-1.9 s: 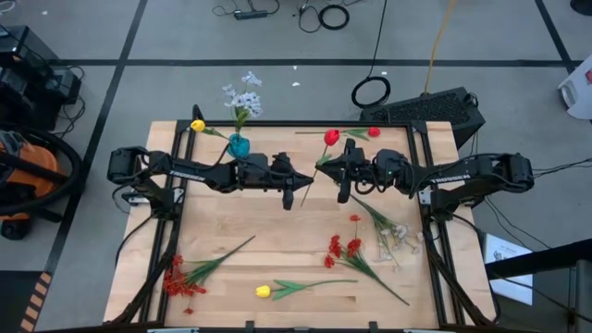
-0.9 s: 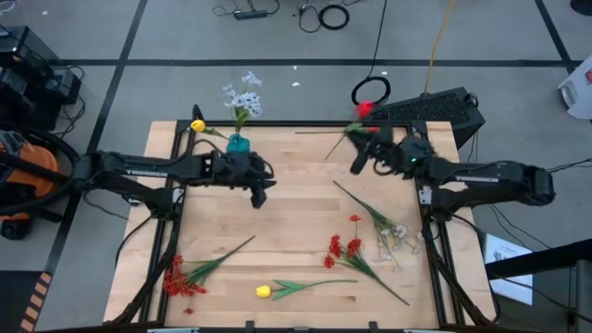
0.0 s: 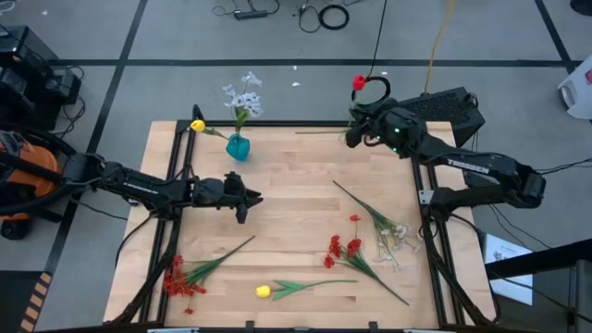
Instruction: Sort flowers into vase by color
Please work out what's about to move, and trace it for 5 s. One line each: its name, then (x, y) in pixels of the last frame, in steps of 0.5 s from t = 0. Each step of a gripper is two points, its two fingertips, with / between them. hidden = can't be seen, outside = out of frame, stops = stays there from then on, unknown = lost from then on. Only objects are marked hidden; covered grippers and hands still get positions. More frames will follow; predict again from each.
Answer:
red tulip: (353, 109) (348, 115) (342, 120) stops
red tulip: (344, 133) (344, 133) (344, 133) (344, 133) (344, 133) (344, 133) (344, 133) (345, 133) (346, 132) (358, 135) (365, 139)
robot's right gripper: (351, 109)/(351, 109) (340, 125)/(344, 123) (348, 125)/(357, 117) (374, 128)/(382, 123) (379, 128)/(387, 127) (371, 123)/(378, 122) (360, 127)/(367, 124) (362, 134)/(367, 130) (366, 140)/(371, 135) (373, 143)/(373, 143) (389, 137)/(389, 137)

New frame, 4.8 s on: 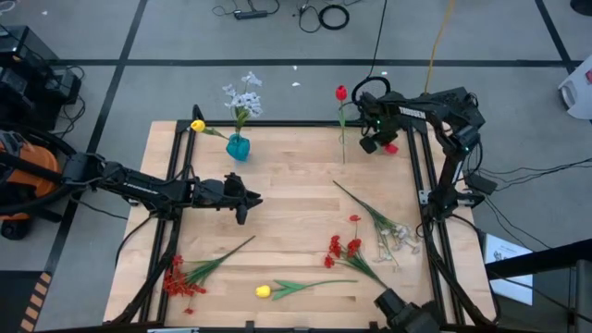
red tulip: (364, 137) (366, 143) (368, 150) (369, 156) (369, 156) (368, 156) (381, 147) (393, 134) (380, 142) (350, 160) (329, 172)
robot's left gripper: (261, 196)/(263, 200) (261, 196)/(263, 200) (261, 195)/(263, 200) (261, 195)/(263, 200) (260, 196)/(262, 200) (260, 196)/(262, 200) (260, 196)/(262, 200) (259, 194)/(262, 199) (265, 188)/(267, 194) (272, 189)/(273, 196) (307, 189)/(307, 195)
robot's right gripper: (386, 146)/(386, 146) (401, 118)/(401, 118) (403, 128)/(403, 128) (383, 153)/(388, 149) (382, 165)/(388, 160) (380, 167)/(382, 165) (392, 154)/(392, 153) (405, 133)/(405, 133) (380, 142)/(380, 142) (349, 177)/(349, 177) (339, 190)/(339, 190)

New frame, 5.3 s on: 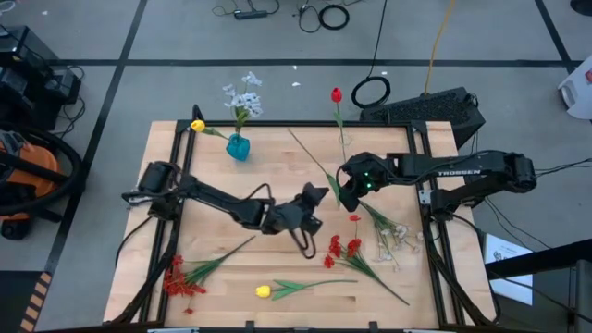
red tulip: (328, 176) (328, 176) (328, 176) (327, 178) (320, 180) (313, 182) (325, 182) (339, 170) stops
robot's left gripper: (328, 188)/(325, 191) (332, 180)/(329, 182) (331, 176)/(329, 178) (331, 176)/(329, 178) (329, 177)/(329, 178) (318, 178)/(318, 178) (323, 179)/(323, 180) (340, 171)/(340, 172) (345, 166)/(345, 167) stops
robot's right gripper: (339, 191)/(339, 191) (339, 191)/(339, 191) (339, 194)/(339, 194) (338, 195)/(338, 195) (337, 194)/(337, 194) (341, 185)/(343, 182) (375, 172)/(379, 168) (353, 171)/(354, 167) (345, 172)/(346, 166) (342, 169)/(343, 163) (334, 166)/(334, 163)

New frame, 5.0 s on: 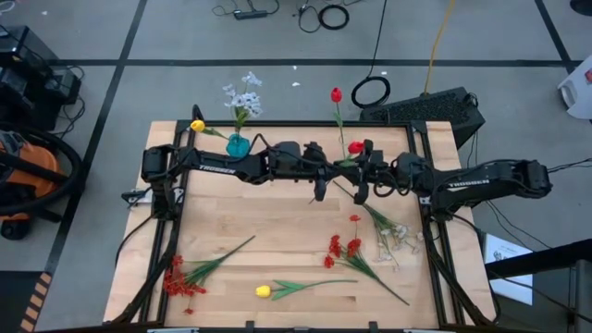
red tulip: (341, 167) (344, 167) (350, 163) (358, 147) (360, 115) (350, 111) (344, 120) (346, 123) (349, 123) stops
robot's left gripper: (345, 170)/(345, 170) (343, 170)/(344, 173) (332, 173)/(334, 180) (307, 181)/(308, 188) (286, 183)/(287, 190) (286, 184)/(286, 191) stops
robot's right gripper: (334, 166)/(334, 163) (334, 165)/(334, 165) (342, 160)/(342, 160) (351, 148)/(351, 148) (360, 103)/(360, 103) (342, 106)/(342, 106) (340, 117)/(340, 117) (339, 120)/(341, 118) (345, 122)/(350, 118) (355, 130)/(361, 125) (370, 146)/(376, 142)

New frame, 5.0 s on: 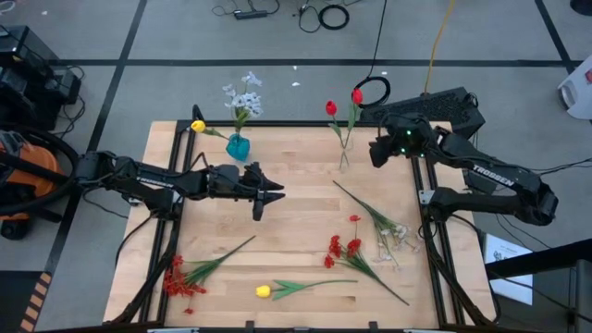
bunch of small red flowers: (199, 274) (199, 274) (199, 274) (199, 274) (199, 274) (199, 274) (198, 275) (200, 271) (235, 238) (272, 213) (287, 214)
robot's left gripper: (284, 187)/(285, 194) (282, 187)/(284, 194) (278, 198)/(280, 205) (276, 200)/(278, 206) (268, 200)/(271, 205) (238, 225)/(243, 230) (222, 253)/(226, 260) (214, 261)/(216, 267) (249, 226)/(249, 227) (296, 205)/(296, 206) (304, 203)/(304, 210)
robot's right gripper: (369, 144)/(375, 140) (371, 162)/(373, 161) (361, 187)/(361, 187) (347, 191)/(347, 190) (348, 186)/(348, 186) (347, 190)/(347, 190) (346, 192)/(346, 192) (346, 191)/(346, 191) (344, 191)/(344, 191) (343, 190)/(343, 190) (346, 196)/(346, 196)

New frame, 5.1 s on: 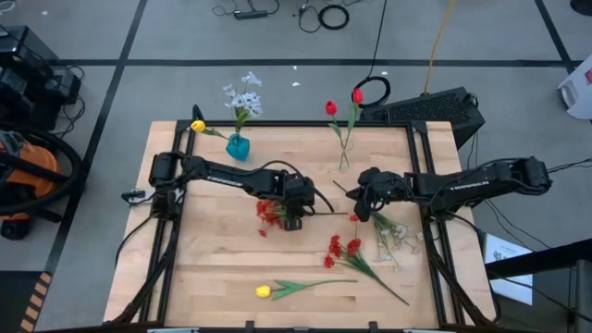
bunch of small red flowers: (291, 214) (291, 214) (291, 214) (291, 214) (291, 213) (297, 205) (327, 174) (357, 142) (372, 122) (363, 118) (354, 114)
robot's left gripper: (304, 202)/(304, 211) (294, 198)/(294, 207) (274, 196)/(275, 205) (267, 197)/(267, 206) stops
robot's right gripper: (346, 195)/(346, 195) (333, 193)/(333, 193) (314, 199)/(314, 198) (311, 213)/(311, 206) (308, 216)/(308, 209) (308, 212)/(309, 212) (316, 200)/(316, 199) (351, 163)/(351, 163) (361, 131)/(361, 131) (355, 121)/(355, 121) (347, 124)/(347, 124)

